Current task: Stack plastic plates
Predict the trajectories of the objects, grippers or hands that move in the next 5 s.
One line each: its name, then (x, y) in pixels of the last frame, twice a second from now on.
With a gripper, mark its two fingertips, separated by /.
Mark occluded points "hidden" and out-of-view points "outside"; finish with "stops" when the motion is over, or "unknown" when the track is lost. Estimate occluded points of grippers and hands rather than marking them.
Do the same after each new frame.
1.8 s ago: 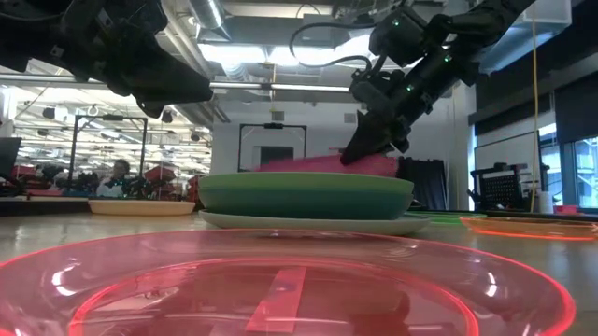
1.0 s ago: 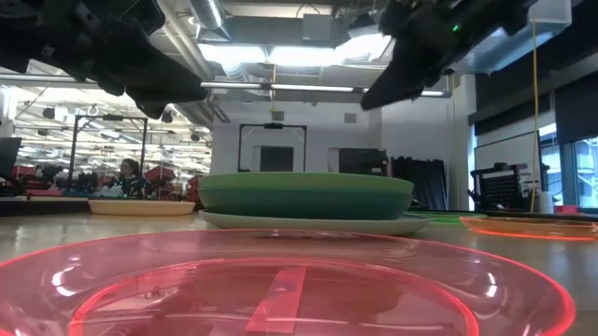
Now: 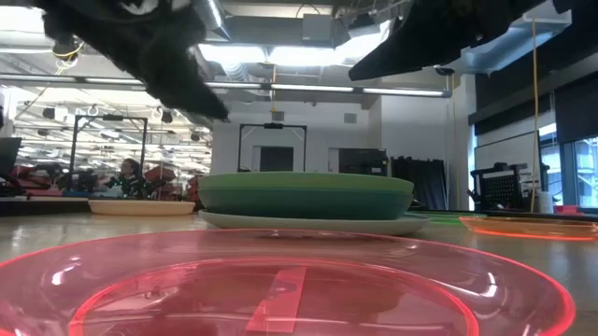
peach plate: (142, 207) (142, 207) (142, 207) (142, 207) (140, 207) (144, 198) (178, 173) (232, 128) (275, 96) (288, 117) (286, 137)
robot's left gripper: (227, 115)/(228, 113) (168, 161)/(172, 162) (160, 184)/(164, 186) (151, 211)/(155, 214) (154, 215)/(154, 215) (157, 204)/(157, 204) (183, 171)/(183, 172) (231, 116)/(231, 116) (261, 55)/(260, 54) (275, 100)/(274, 100) (272, 122)/(272, 122)

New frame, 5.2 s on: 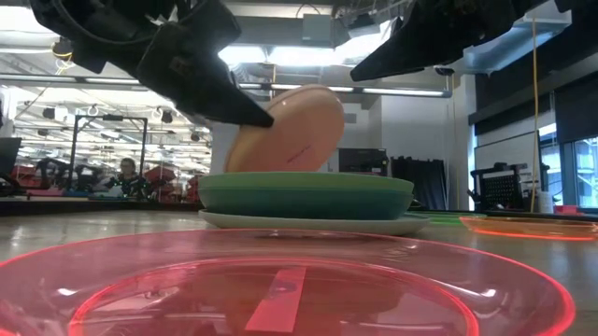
translucent orange plate: (534, 228) (534, 228) (534, 228) (534, 228) (534, 228) (534, 228) (534, 228) (534, 228) (516, 225) (460, 202) (382, 135)
robot's left gripper: (272, 123)/(272, 123) (271, 124)/(270, 123) (273, 120)/(268, 116) (235, 64)/(226, 56) (194, 20)/(180, 9) (195, 62)/(186, 52) (195, 62)/(186, 52) (196, 63)/(187, 53) (201, 67)/(193, 57) stops
robot's right gripper: (356, 75)/(353, 77) (356, 75)/(353, 77) (357, 74)/(353, 77) (391, 102)/(383, 104) (460, 132)/(448, 134) (516, 162)/(503, 164) (527, 179)/(513, 179) (528, 227)/(519, 222) (520, 236)/(519, 236) (468, 187)/(468, 187) (391, 115)/(391, 115)

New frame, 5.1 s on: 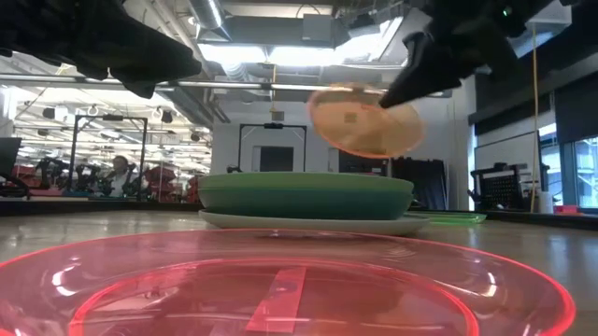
translucent orange plate: (366, 121) (324, 136) (313, 161) hidden hidden hidden hidden hidden hidden hidden hidden
robot's right gripper: (382, 105)/(382, 105) (332, 120)/(332, 120) (335, 153)/(335, 153) (338, 154)/(334, 152) (355, 113)/(352, 113) (370, 122)/(371, 122) (389, 158)/(391, 157) (404, 171)/(405, 169) (420, 205)/(422, 201) (428, 225)/(431, 220) (428, 222)/(428, 222)

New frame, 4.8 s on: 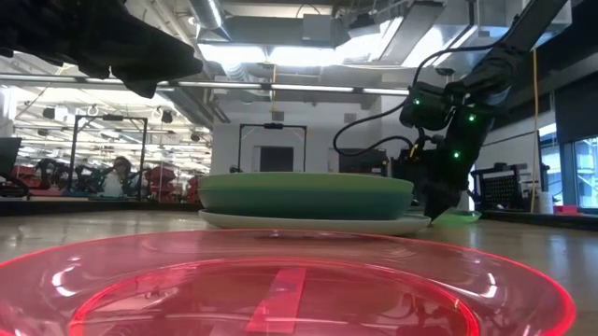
translucent green plate: (438, 216) (425, 200) (406, 180) (366, 134) (327, 109) (315, 155) (312, 175) hidden hidden hidden hidden
robot's left gripper: (202, 65)/(194, 56) (203, 66)/(196, 57) (206, 69)/(199, 59) (206, 70)/(200, 61) (206, 73)/(199, 64) (205, 75)/(199, 67) (205, 76)/(199, 67) (204, 87)/(197, 78) (204, 89)/(197, 78) (200, 108)/(195, 95) (197, 128)/(192, 115)
robot's right gripper: (428, 223)/(428, 223) (423, 206)/(423, 206) (406, 167)/(406, 167) (374, 116)/(374, 116) (353, 80)/(353, 80) (342, 142)/(342, 142) (340, 157)/(335, 155) (340, 121)/(331, 126) (410, 111)/(380, 119) (381, 197)/(364, 208) (380, 223)/(372, 239)

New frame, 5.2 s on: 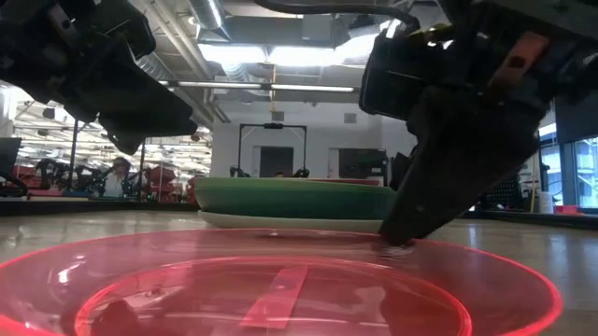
translucent pink plate: (273, 290) (336, 215) (392, 208) (363, 175) (310, 108) (311, 156) (309, 170) hidden hidden hidden hidden
robot's left gripper: (197, 128)/(192, 115) (197, 127)/(192, 115) (196, 128)/(191, 115) (195, 128)/(190, 115) (194, 128)/(189, 115) (193, 129)/(188, 117) (192, 128)/(186, 115) (206, 68)/(200, 55) (186, 54)/(186, 53) (168, 84)/(168, 84) (166, 87)/(166, 87)
robot's right gripper: (383, 240)/(376, 252) (375, 258)/(373, 262) (363, 205)/(363, 206) (339, 88)/(339, 88) (329, 89)/(329, 89) (327, 135)/(327, 135) (323, 146)/(325, 147) (342, 80)/(345, 85) (389, 89)/(389, 94) (435, 82)/(435, 83) (460, 78)/(459, 78)

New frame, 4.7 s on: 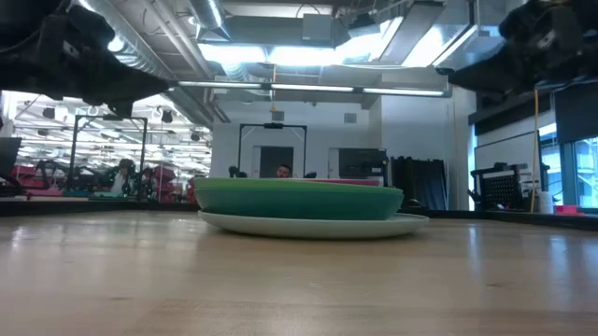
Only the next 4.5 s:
robot's left gripper: (168, 86)/(168, 86) (165, 90)/(164, 90) (155, 78)/(155, 78) stops
robot's right gripper: (449, 78)/(449, 78) (467, 89)/(467, 90) (467, 99)/(467, 99) stops

